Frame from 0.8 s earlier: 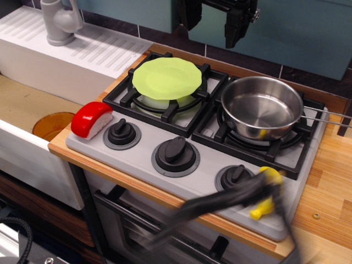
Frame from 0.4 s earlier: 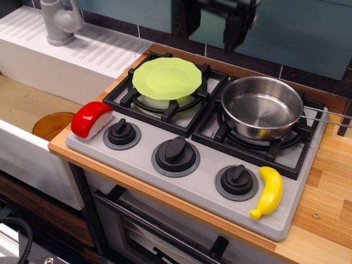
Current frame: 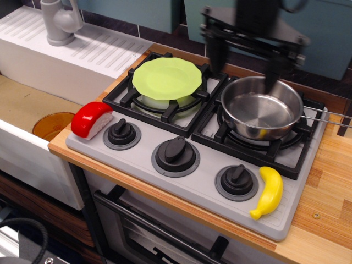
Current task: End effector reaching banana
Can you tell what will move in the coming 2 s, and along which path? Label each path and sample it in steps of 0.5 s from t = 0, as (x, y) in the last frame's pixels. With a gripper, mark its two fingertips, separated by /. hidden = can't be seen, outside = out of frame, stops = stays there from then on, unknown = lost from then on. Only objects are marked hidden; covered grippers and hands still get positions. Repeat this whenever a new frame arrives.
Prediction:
black robot gripper: (216, 74)/(268, 92) (245, 131)/(303, 155) (262, 168)/(322, 195) (259, 176)/(317, 202) (255, 184)/(311, 210)

